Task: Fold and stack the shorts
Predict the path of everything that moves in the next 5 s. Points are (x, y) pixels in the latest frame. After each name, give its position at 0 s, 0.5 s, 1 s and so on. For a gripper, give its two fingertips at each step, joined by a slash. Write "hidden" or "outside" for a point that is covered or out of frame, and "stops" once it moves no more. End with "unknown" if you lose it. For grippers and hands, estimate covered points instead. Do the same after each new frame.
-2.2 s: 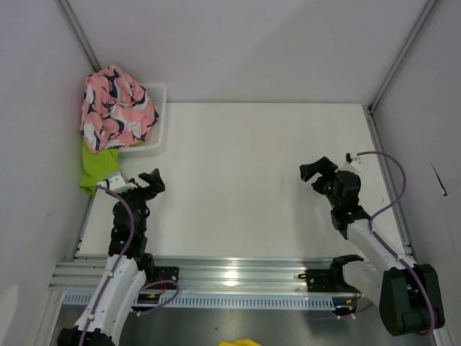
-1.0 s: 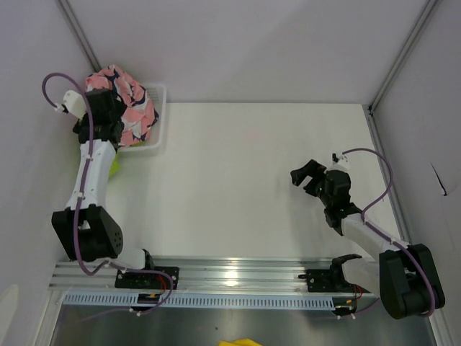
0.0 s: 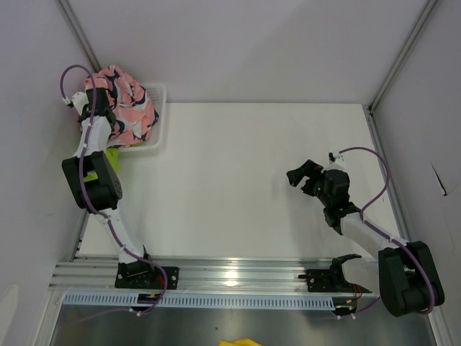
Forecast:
pink shark-print shorts: (117, 110) (122, 113) (144, 126) (211, 171) (230, 183) (229, 187) (225, 191) (228, 191) (235, 194) (240, 196) (241, 197)
robot's left gripper: (100, 135)/(100, 134) (118, 103)/(118, 103) (110, 78)/(110, 78) (206, 117)/(206, 117) (221, 144)/(221, 144) (213, 158)/(213, 158) (212, 162)/(212, 162) (205, 163)/(205, 163) (192, 160)/(204, 159) (193, 163)/(207, 163) (198, 181)/(211, 181)
robot's right gripper: (288, 172)/(306, 180) (287, 171)/(305, 178) (286, 171)/(303, 178) (285, 171)/(303, 177) (271, 175)/(288, 174) (228, 193)/(245, 180) (219, 188)/(232, 183) (238, 182)/(238, 182) (276, 168)/(276, 168) (286, 188)/(300, 193) (287, 186)/(306, 191)

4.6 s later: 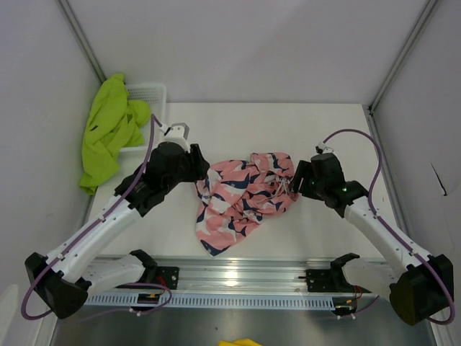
pink shark-print shorts: (241, 197) (241, 197) (241, 197) (241, 197) (241, 198) (241, 198) (241, 198) (241, 198) (239, 197) (229, 194) (230, 193)
robot's left gripper: (195, 165)/(209, 165) (199, 184)/(211, 185) (200, 189)/(213, 189) (207, 203)/(219, 204) (216, 207)/(227, 207) (226, 202)/(226, 202) (210, 195)/(232, 201) (212, 202)/(231, 209) (222, 200)/(222, 200) (190, 116)/(199, 115) (187, 174)/(212, 176)
robot's right gripper: (290, 185)/(306, 190) (286, 191)/(303, 196) (276, 196)/(292, 198) (280, 202)/(280, 202) (278, 202)/(283, 203) (280, 206)/(280, 206) (281, 205)/(281, 205) (281, 205)/(281, 205) (281, 204)/(281, 204) (281, 203)/(281, 203) (280, 184)/(280, 184)

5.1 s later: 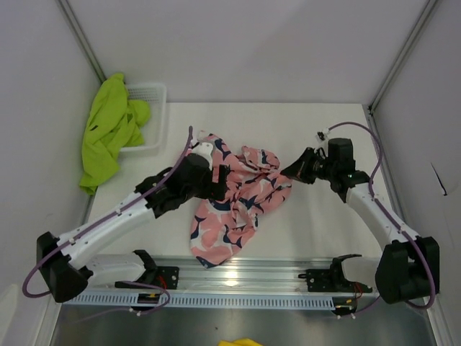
pink shark-print shorts: (232, 193) (249, 185) (248, 185) (247, 185) (247, 187) (247, 190) (247, 191) (247, 191) (244, 187) (244, 182) (244, 173)
robot's left gripper: (200, 182)/(225, 188) (221, 221)/(242, 236) (245, 234)/(261, 254) (241, 243)/(243, 244) (242, 232)/(242, 232) (217, 221)/(226, 220) (230, 238)/(247, 255) (240, 244)/(248, 255) (237, 250)/(237, 250) (235, 220)/(235, 220) (208, 172)/(208, 172)
robot's right gripper: (282, 172)/(282, 172) (306, 159)/(306, 159) (301, 165)/(301, 165) (301, 163)/(301, 163) (302, 164)/(302, 164) (302, 166)/(302, 166) stops

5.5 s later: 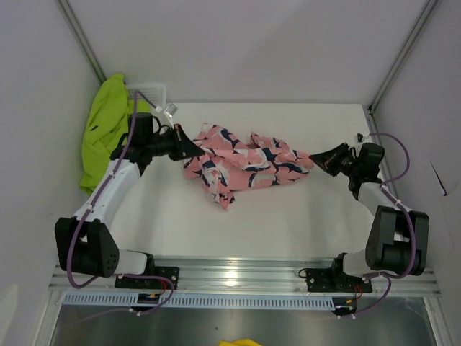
pink shark-print shorts: (243, 164) (257, 170) (266, 195) (270, 200) stops
robot's left gripper: (204, 153)/(204, 153) (198, 146)/(198, 146) (205, 172)/(205, 172) (189, 166)/(202, 165) (188, 194)/(201, 191) (193, 192)/(204, 188) (198, 197)/(207, 194) (205, 193)/(209, 192) (197, 195)/(203, 193) (199, 196)/(204, 195) (201, 193)/(207, 192)
robot's right gripper: (311, 156)/(311, 156) (323, 141)/(323, 141) (333, 154)/(333, 154) (330, 170)/(330, 170) (327, 169)/(327, 169) (326, 170)/(326, 170) (326, 170)/(326, 170) (325, 172)/(325, 172) stops

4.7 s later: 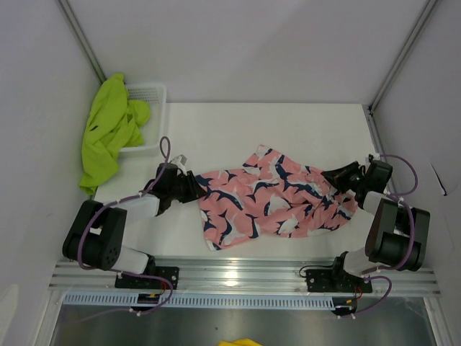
pink shark-print shorts: (270, 200) (270, 200) (270, 200) (270, 199) (270, 198) (270, 190) (267, 173) (258, 153) (240, 184) (256, 196) (258, 155)
robot's left gripper: (201, 195)/(206, 193) (201, 193)/(206, 192) (205, 197)/(209, 196) (206, 189)/(206, 189) (203, 182)/(203, 182) (201, 175)/(201, 175) (185, 150)/(185, 150) (146, 129)/(146, 129) (69, 152)/(69, 152) (153, 111)/(153, 111) (157, 112)/(157, 112)
robot's right gripper: (323, 173)/(323, 173) (322, 173)/(322, 173) (321, 173)/(321, 173) (319, 170)/(321, 177) (311, 172)/(312, 175) (323, 162)/(323, 162) (340, 129)/(340, 129) (352, 110)/(352, 110) (365, 143)/(365, 143) (354, 93)/(354, 93) (340, 100)/(340, 100)

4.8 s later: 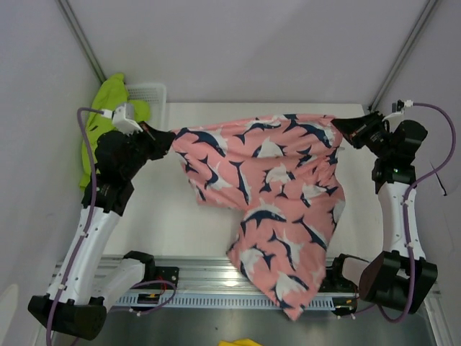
pink shark-print shorts: (272, 195) (253, 139) (268, 183) (283, 225) (273, 201) (268, 188) (267, 188) (267, 188) (267, 188) (268, 188) (274, 186)
robot's left gripper: (173, 133)/(173, 133) (108, 137)/(108, 137) (106, 109)/(106, 109) (190, 159)/(190, 159) (191, 160)/(191, 160) (180, 140)/(189, 132) (193, 134)/(211, 127) (224, 170)/(244, 168) (218, 175)/(235, 171) (208, 181)/(222, 176) (209, 182)/(220, 177)
robot's right gripper: (334, 120)/(334, 120) (356, 113)/(356, 113) (375, 105)/(375, 105) (315, 150)/(315, 150) (300, 133)/(300, 133) (300, 94)/(302, 107) (312, 114)/(321, 125) (330, 162)/(337, 169) (324, 163)/(332, 169) (329, 165)/(329, 165) (340, 156)/(340, 156)

